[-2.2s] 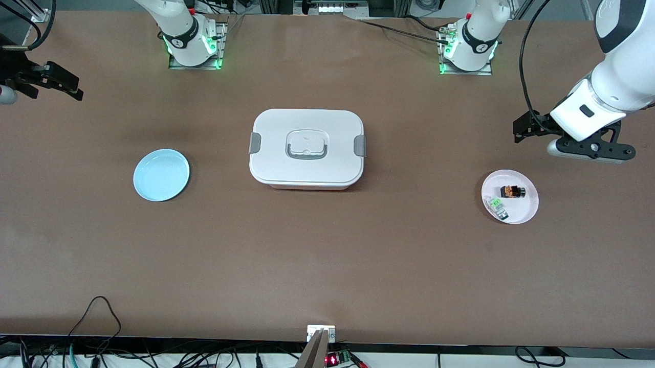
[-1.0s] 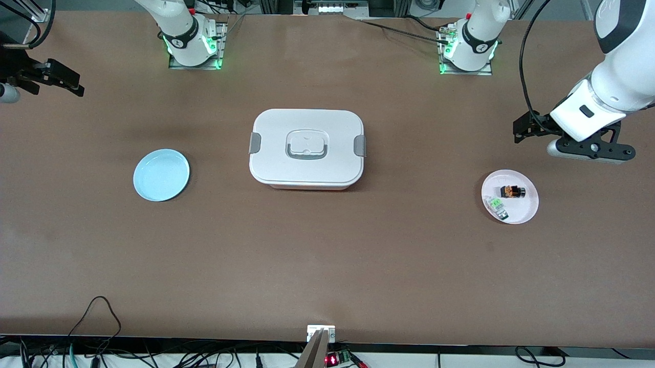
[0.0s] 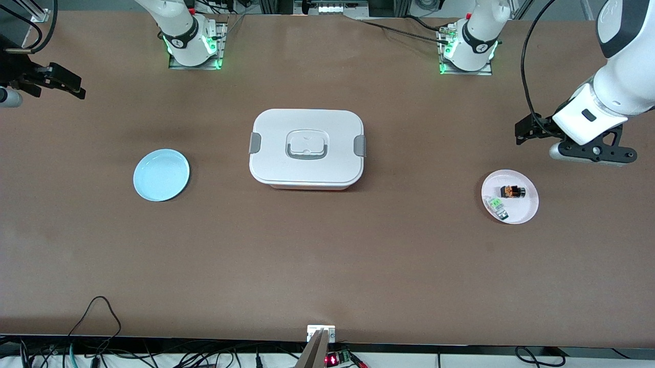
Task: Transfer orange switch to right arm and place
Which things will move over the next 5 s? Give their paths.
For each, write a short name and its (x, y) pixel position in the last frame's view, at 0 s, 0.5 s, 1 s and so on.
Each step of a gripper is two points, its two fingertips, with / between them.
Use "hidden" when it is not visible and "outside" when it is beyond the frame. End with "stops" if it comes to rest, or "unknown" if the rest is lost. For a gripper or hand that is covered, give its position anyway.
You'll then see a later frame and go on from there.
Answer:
robot's left gripper: (518, 141)/(558, 146) (520, 144)/(560, 148) (522, 147)/(561, 151) (522, 151)/(560, 154) (519, 155)/(556, 158) (521, 163)/(559, 167) (519, 166)/(556, 169) (525, 160)/(560, 160) (525, 165)/(559, 164) (526, 158)/(561, 151) (530, 157)/(569, 154)
robot's right gripper: (42, 94)/(83, 96) (42, 94)/(83, 96) (47, 101)/(87, 103) (51, 109)/(90, 111) (73, 125)/(110, 126) (77, 128)/(114, 129) (82, 133)/(119, 132) (87, 135)/(124, 134) (85, 147)/(122, 147) (89, 146)/(125, 146) (91, 141)/(127, 140)

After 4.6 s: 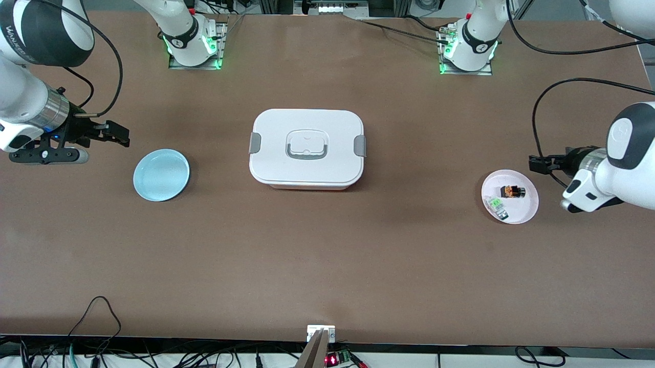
robot's left gripper: (531, 159)/(565, 151) (530, 157)/(568, 154) (531, 160)/(565, 153) (524, 179)/(557, 175) (508, 190)/(538, 187) (502, 195)/(529, 194) (499, 189)/(526, 189) (500, 190)/(527, 191) (498, 191)/(524, 192) (499, 190)/(520, 191) (504, 182)/(524, 184)
robot's right gripper: (90, 144)/(126, 144) (92, 140)/(127, 140) (91, 139)/(126, 139) (92, 139)/(127, 139) (92, 138)/(127, 139) (95, 135)/(130, 136) (100, 132)/(134, 133) (102, 129)/(136, 130) (106, 127)/(139, 128) (107, 124)/(140, 125) (115, 121)/(148, 121)

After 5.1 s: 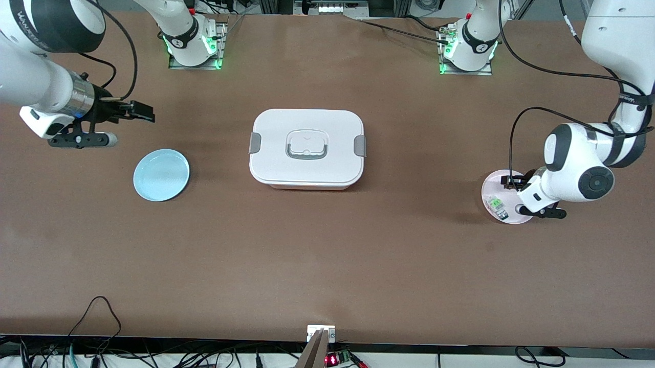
orange and black switch: (514, 184) (484, 177) (454, 170) (405, 157) (352, 144) (316, 137) (299, 136) (294, 137) stops
robot's left gripper: (505, 181)/(526, 183) (494, 179)/(517, 184) (454, 166)/(471, 179) (393, 138)/(402, 161) (353, 129)/(355, 161) (309, 119)/(311, 151) (291, 119)/(295, 151) stops
robot's right gripper: (119, 120)/(152, 119) (157, 115)/(183, 111) (223, 130)/(237, 127) (256, 138)/(261, 142) (275, 132)/(278, 138) (280, 130)/(279, 138) (285, 128)/(282, 139) (290, 126)/(288, 136) (295, 126)/(294, 135) stops

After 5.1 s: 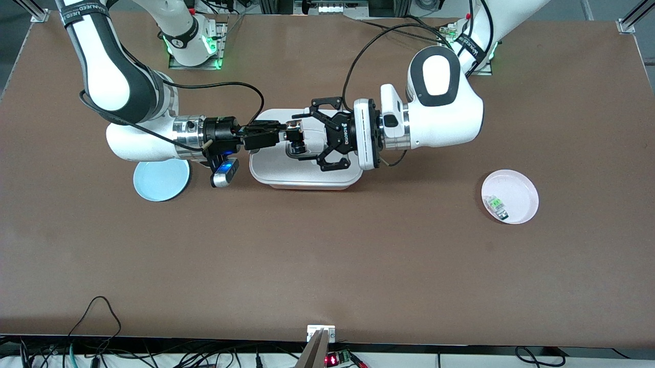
orange and black switch: (294, 137) (293, 139) (280, 142) (233, 160) (190, 174) (162, 180) (156, 179) (155, 176) (160, 176) stops
robot's left gripper: (292, 120)/(298, 156) (305, 117)/(309, 160) (355, 112)/(353, 154) (403, 100)/(403, 139) (432, 108)/(446, 139) (469, 111)/(500, 133) (516, 118)/(557, 132) (518, 131)/(558, 138) (520, 127)/(560, 132) stops
robot's right gripper: (299, 129)/(298, 133) (297, 134)/(298, 136) (276, 140)/(284, 138) (228, 156)/(241, 152) (177, 173)/(189, 165) (151, 184)/(160, 173) (144, 184)/(149, 172) (152, 181)/(155, 169) (158, 183)/(161, 172) (155, 184)/(161, 168) (149, 184)/(163, 159)

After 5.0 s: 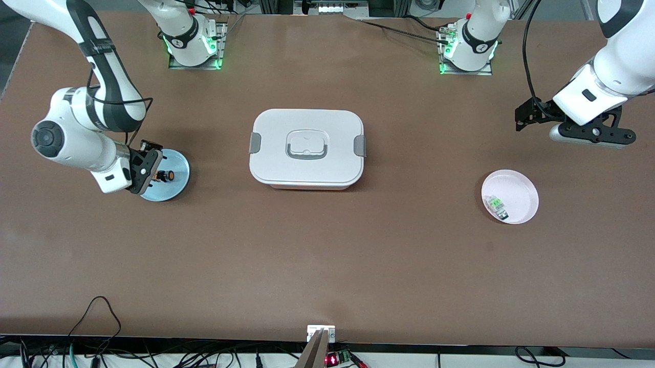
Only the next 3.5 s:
robot's right gripper: (149, 184)/(163, 159) (134, 186)/(158, 165) (131, 172)/(163, 158) (98, 144)/(136, 142) (26, 130)/(67, 134) (24, 114)/(66, 117) (28, 99)/(69, 102) (26, 97)/(67, 100)

